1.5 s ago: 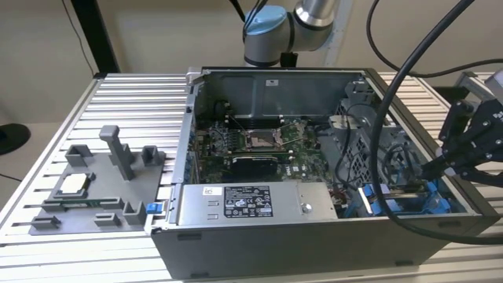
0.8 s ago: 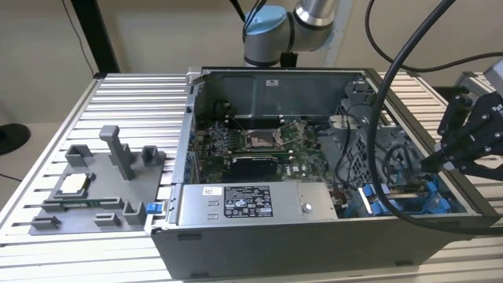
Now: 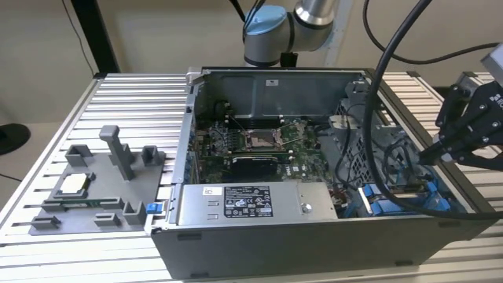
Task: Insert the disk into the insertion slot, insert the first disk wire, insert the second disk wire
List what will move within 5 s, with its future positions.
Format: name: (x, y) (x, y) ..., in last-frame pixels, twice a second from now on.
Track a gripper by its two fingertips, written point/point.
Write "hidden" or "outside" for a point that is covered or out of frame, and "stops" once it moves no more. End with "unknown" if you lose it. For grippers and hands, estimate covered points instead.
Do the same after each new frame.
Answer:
black disk wire: (397, 153) (395, 151) (393, 149) (391, 148) (388, 147) (386, 146) (384, 146) (384, 147) (384, 149) (384, 151) (385, 154)
gripper: (427, 159)/(427, 159) (425, 155)/(425, 155) (421, 152)/(421, 152) (416, 151)/(416, 151) (411, 151)/(411, 151) (407, 151)/(407, 151) (404, 151)/(404, 151) (403, 151)/(403, 151) (403, 155)/(403, 155) (406, 161)/(406, 161) (407, 167)/(407, 167)

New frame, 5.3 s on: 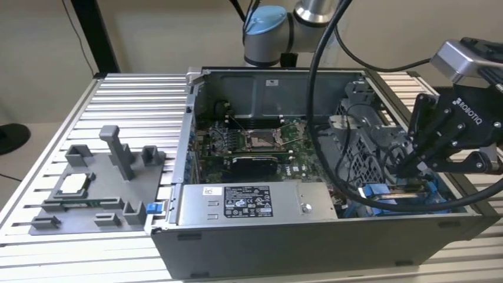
gripper: (407, 170)/(407, 170) (406, 174)/(406, 174) (407, 177)/(407, 177) (410, 177)/(410, 177) (413, 177)/(413, 177) (413, 177)/(413, 177) (413, 177)/(413, 177) (416, 177)/(416, 177) (413, 178)/(413, 178) (411, 178)/(411, 178) (407, 178)/(407, 178)

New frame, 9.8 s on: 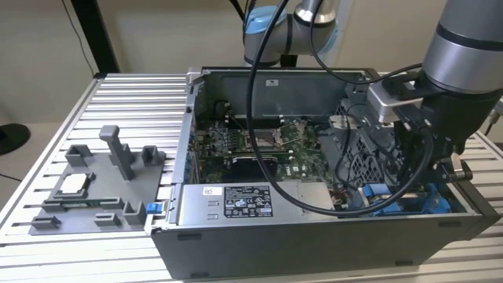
gripper: (407, 180)/(407, 180) (407, 180)/(407, 180) (406, 181)/(406, 181) (406, 181)/(406, 181) (406, 180)/(406, 180) (406, 180)/(406, 180) (406, 179)/(406, 179) (406, 180)/(406, 180) (405, 181)/(405, 181) (404, 183)/(404, 183) (393, 157)/(422, 202)

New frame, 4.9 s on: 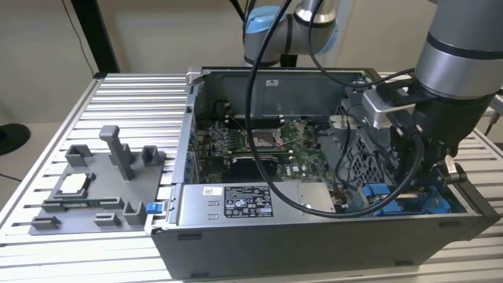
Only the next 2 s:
gripper: (394, 160)/(420, 200) (394, 156)/(423, 201) (399, 147)/(431, 192) (406, 136)/(441, 181) (409, 132)/(445, 177)

